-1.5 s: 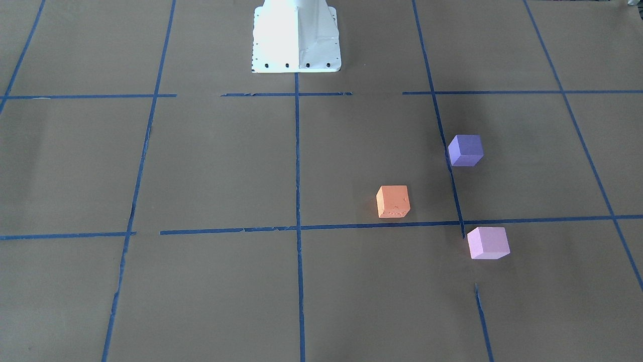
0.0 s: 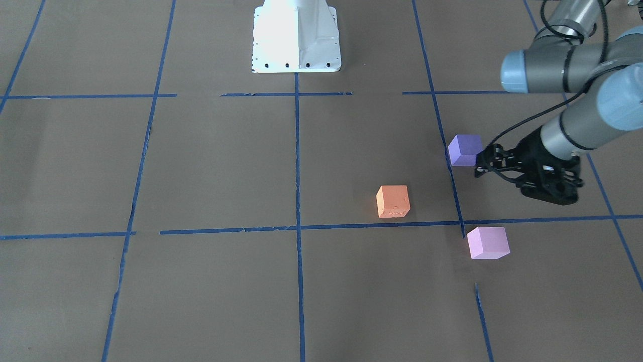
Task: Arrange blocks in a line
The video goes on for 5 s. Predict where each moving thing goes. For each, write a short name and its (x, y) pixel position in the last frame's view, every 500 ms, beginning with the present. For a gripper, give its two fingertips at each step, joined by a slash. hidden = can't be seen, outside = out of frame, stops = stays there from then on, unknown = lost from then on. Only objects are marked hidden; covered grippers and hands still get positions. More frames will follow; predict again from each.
orange block: (393, 201) (393, 201) (393, 201) (393, 201) (393, 201) (396, 201) (410, 200) (423, 199) (447, 198) (471, 197) (484, 197)
robot gripper: (524, 194)/(522, 176) (480, 202)/(478, 183) (435, 210)/(433, 190) (409, 214)/(407, 194) (403, 212)/(401, 193) (401, 211)/(399, 193) (416, 209)/(414, 191) (429, 208)/(427, 190) (453, 208)/(451, 190) (478, 207)/(475, 189) (491, 207)/(488, 189)

